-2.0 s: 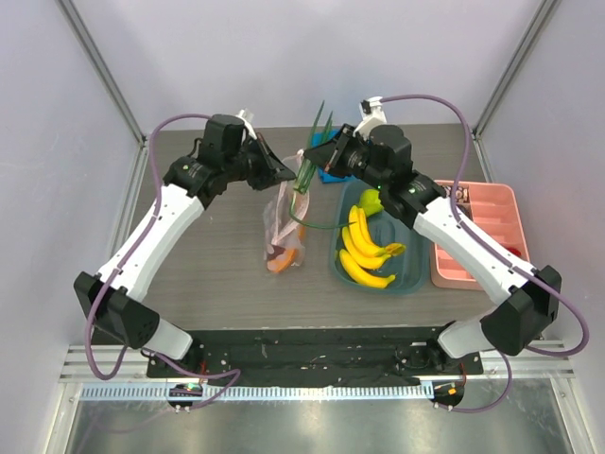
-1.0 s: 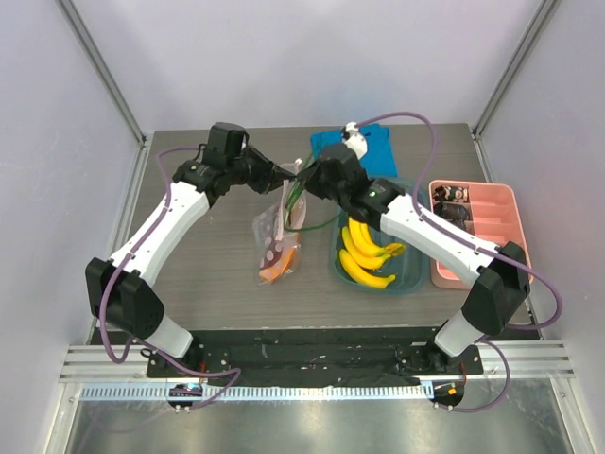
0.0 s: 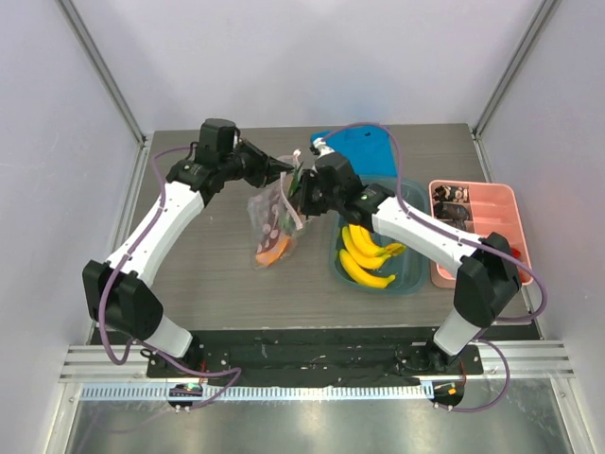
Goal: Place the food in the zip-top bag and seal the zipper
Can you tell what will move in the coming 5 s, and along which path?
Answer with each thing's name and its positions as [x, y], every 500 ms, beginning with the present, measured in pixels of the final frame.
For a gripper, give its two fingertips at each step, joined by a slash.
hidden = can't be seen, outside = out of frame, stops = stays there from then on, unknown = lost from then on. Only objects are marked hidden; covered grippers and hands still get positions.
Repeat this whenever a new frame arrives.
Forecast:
clear zip-top bag: [277, 213] [280, 215] [303, 220] [299, 220] [290, 214] [270, 200] [266, 221] [268, 227] stops
green onion: [290, 205] [296, 210] [304, 201] [306, 201] [296, 210] [264, 205] [260, 233] [262, 241] stops
orange food slice: [277, 245] [274, 240] [308, 252] [302, 251] [294, 237] [278, 208] [272, 233] [271, 241] stops
robot's left gripper: [292, 168]/[292, 168] [293, 169]/[293, 169] [295, 171]/[295, 171] [296, 174]/[296, 174] [289, 178]/[289, 178] [244, 176]/[244, 176] [240, 198]/[240, 198] [252, 198]/[252, 198] stops
robot's right gripper: [287, 207]/[288, 207] [277, 213]/[298, 209] [297, 202]/[317, 189] [324, 184]/[343, 179] [320, 198]/[321, 198] [292, 181]/[292, 181] [294, 197]/[296, 197] [351, 212]/[372, 197] [390, 268]/[396, 241] [391, 267]/[391, 240] [392, 266]/[391, 248]

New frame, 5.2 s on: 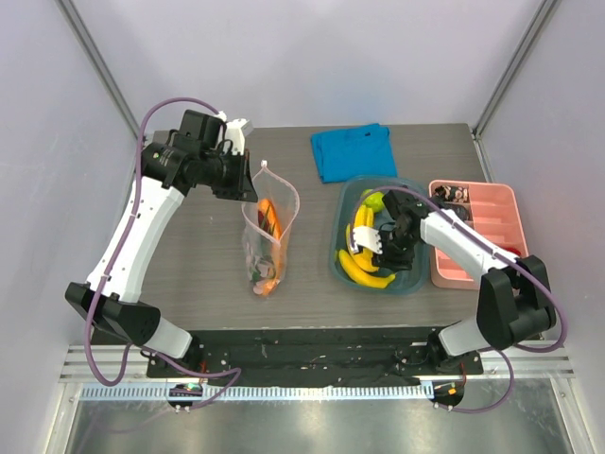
clear zip-top bag: [268, 228] [269, 229] [269, 229] [267, 229] [265, 226] [261, 220] [259, 219] [266, 211] [270, 219] [269, 223] [276, 222]
green onion: [263, 243] [264, 243] [264, 245] [263, 245] [261, 242] [256, 237] [253, 236] [257, 227] [260, 238] [256, 242] [277, 248]
orange food slice: [272, 243] [274, 243] [274, 245] [272, 244] [270, 242] [268, 239] [266, 238] [263, 222] [268, 233] [263, 237] [300, 244]
bunch of yellow bananas: [366, 239] [363, 221] [339, 185] [304, 171] [274, 168] [258, 184] [264, 193] [274, 221] [278, 223] [274, 228] [285, 230]
robot's left gripper: [257, 198]/[257, 198] [256, 199]/[256, 199] [256, 200]/[257, 200] [258, 197]/[258, 197] [252, 191]/[252, 191] [250, 185]/[250, 185] [246, 184]/[246, 184] [254, 181]/[254, 181] [257, 183]/[257, 183] [258, 186]/[258, 186] [243, 188]/[245, 188]
robot's right gripper: [393, 271]/[392, 256] [386, 251]/[387, 244] [365, 206]/[368, 200] [322, 185]/[323, 183] [291, 190]/[290, 190] [268, 205]/[269, 207] [267, 202]/[270, 209] [265, 187]/[269, 201] [295, 183]/[306, 173] [303, 209]/[304, 208] [290, 202]/[290, 202]

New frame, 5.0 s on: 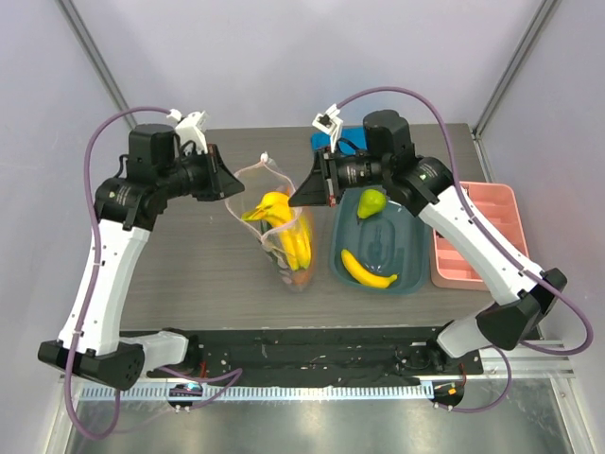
clear zip-top bag: [275, 220] [282, 243] [283, 238] [266, 231] [263, 230] [263, 230] [265, 230] stops
green onion: [277, 247] [279, 264] [280, 260] [256, 254] stops
orange food slice: [299, 242] [311, 261] [303, 256] [271, 247] stops
bunch of yellow bananas: [285, 227] [291, 255] [287, 250] [265, 243] stops
single yellow banana: [365, 273] [365, 273] [365, 273] [365, 273] [365, 273] [364, 258] [360, 213] [315, 146] [273, 188] [270, 206] [272, 240]
robot's left gripper: [242, 186]/[244, 186] [242, 215]/[257, 215] [252, 222]/[252, 222] [258, 213]/[258, 213] [261, 211]/[261, 211] [262, 211]/[262, 211] [265, 211]/[265, 211] [268, 210]/[268, 210] [266, 207]/[266, 207] stops
robot's right gripper: [290, 202]/[290, 201] [290, 207]/[290, 207] [299, 207]/[299, 207] [333, 203]/[348, 196] [358, 271]/[368, 258] [353, 273]/[360, 263] [348, 210]/[353, 205] [311, 143]/[313, 139] [270, 179]/[272, 180] [264, 190]/[270, 196] [272, 196]/[289, 189]

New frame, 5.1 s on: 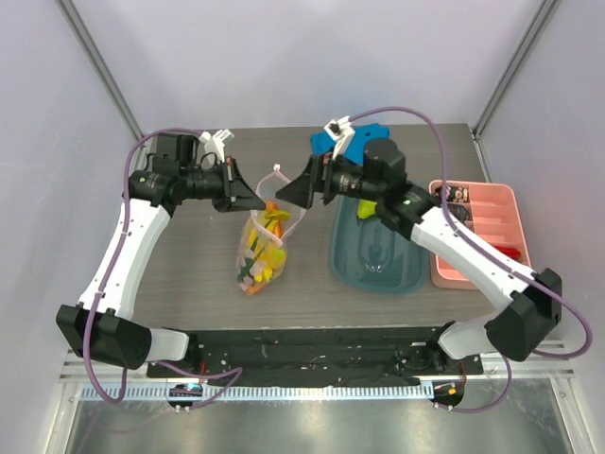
clear zip-top bag: [268, 232] [268, 232] [268, 232] [269, 232] [269, 233] [268, 233] [266, 233] [266, 236] [267, 238] [270, 238] [280, 237]
green onion: [254, 257] [254, 257] [254, 257] [254, 257] [255, 257] [254, 257] [254, 258] [254, 260] [253, 262] [258, 256] [273, 241]
orange food slice: [267, 247] [267, 247] [267, 247] [268, 247] [268, 247] [267, 248] [266, 249] [265, 250] [264, 252] [269, 255] [287, 263]
single yellow banana: [272, 244] [272, 244] [273, 244] [274, 245] [275, 245] [274, 246] [273, 248] [273, 251] [272, 254] [270, 256] [271, 259]
green pear: [371, 203] [371, 203] [370, 203] [369, 199] [369, 181] [301, 186] [280, 208] [279, 222] [278, 233] [276, 240] [282, 248]
robot's left gripper: [265, 205]/[265, 205] [265, 204]/[265, 204] [265, 206]/[265, 206] [265, 208]/[265, 208] [265, 209]/[265, 209] [265, 209]/[265, 209] [264, 209]/[264, 209] [264, 209]/[264, 209] [262, 215]/[262, 215] [261, 201]/[261, 201] [271, 217]/[278, 219]
robot's right gripper: [279, 192]/[297, 182] [354, 207]/[382, 200] [364, 212]/[393, 216] [358, 201]/[384, 208] [360, 180]/[380, 183] [288, 189]/[303, 177] [273, 214]/[292, 198] [288, 198]/[311, 181] [293, 216]/[300, 212] [283, 216]/[284, 216] [283, 210]/[283, 210]

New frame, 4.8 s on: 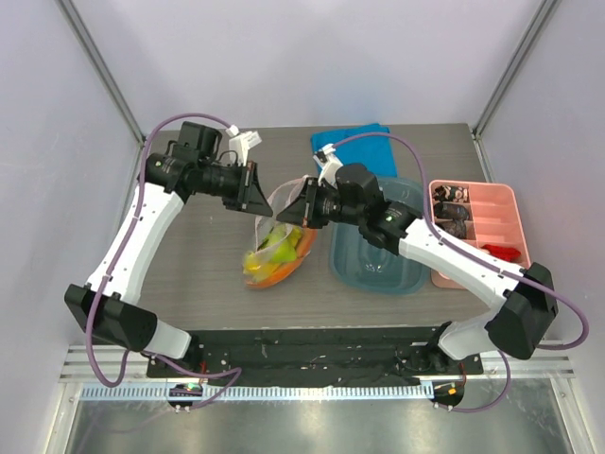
clear zip-top bag: [281, 238] [280, 236] [279, 235] [276, 237] [272, 249] [273, 254] [274, 251] [273, 246] [267, 251] [265, 255] [263, 258]
green onion: [274, 242] [272, 238] [272, 238] [269, 238] [263, 247] [263, 252] [264, 249] [263, 247] [260, 248] stops
orange food slice: [287, 264] [286, 261] [285, 260] [285, 261] [279, 272] [281, 275] [282, 273] stops
bunch of yellow bananas: [270, 255] [268, 252] [267, 250] [266, 249] [262, 260] [263, 263] [264, 261] [264, 258] [262, 262] [260, 264] [259, 265]
green pear: [282, 251] [282, 244] [280, 242] [278, 242] [271, 256] [271, 262] [272, 259] [273, 256] [273, 259] [272, 262] [272, 264]
robot's left gripper: [271, 212]/[273, 212] [268, 222]/[281, 226] [268, 219]/[284, 236] [265, 222]/[265, 222] [250, 236]/[250, 236] [252, 244]/[252, 244] [251, 237]/[251, 237] [251, 220]/[254, 233] [290, 190]/[296, 214] [317, 209]/[318, 231] [319, 224]/[319, 227]
robot's right gripper: [280, 216]/[280, 216] [285, 206]/[285, 206] [283, 204]/[283, 204] [277, 199]/[295, 200] [319, 244]/[334, 214] [327, 254]/[339, 225] [321, 230]/[323, 225] [317, 224]/[317, 224] [310, 237]/[310, 237] stops

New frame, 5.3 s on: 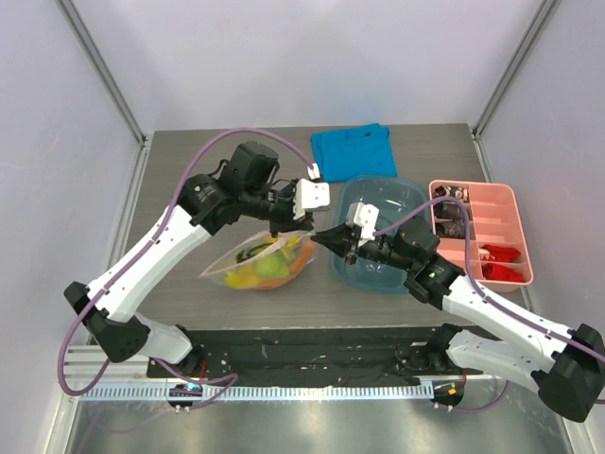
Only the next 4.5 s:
clear zip-top bag: [262, 260] [259, 262] [259, 262] [261, 261] [264, 259] [270, 253] [270, 252] [270, 252] [262, 223] [248, 179]
green onion: [255, 252] [256, 256] [256, 256] [259, 255] [262, 254] [264, 250] [264, 250] [264, 250] [256, 221] [243, 176]
orange food slice: [285, 270] [286, 276] [286, 276] [285, 277] [284, 278] [285, 272] [284, 272] [284, 272] [275, 242] [263, 194]
bunch of yellow bananas: [258, 267] [256, 270] [257, 270] [258, 268] [260, 265] [264, 260] [263, 259] [263, 260] [253, 231] [239, 187]
single yellow banana: [263, 270] [262, 272] [262, 272] [263, 272] [264, 270] [267, 265] [266, 264] [266, 265] [257, 236] [244, 192]
green pear: [271, 265] [268, 270] [269, 269] [269, 267] [269, 265] [273, 259] [272, 260] [271, 261] [263, 231] [250, 184]
robot's left gripper: [313, 225]/[313, 226] [314, 233]/[314, 234] [316, 236]/[316, 237] [305, 235]/[305, 236] [273, 234]/[273, 235] [219, 232]/[219, 233] [201, 232]/[209, 246] [240, 213]/[252, 238] [259, 229]/[259, 229] [239, 156]/[239, 156]
robot's right gripper: [312, 234]/[313, 233] [307, 247]/[317, 218] [305, 239]/[307, 232] [308, 235]/[308, 234] [316, 228]/[317, 228] [326, 218]/[326, 218] [323, 220]/[323, 220] [322, 218]/[322, 218] [313, 225]/[325, 207] [313, 211]/[339, 183]

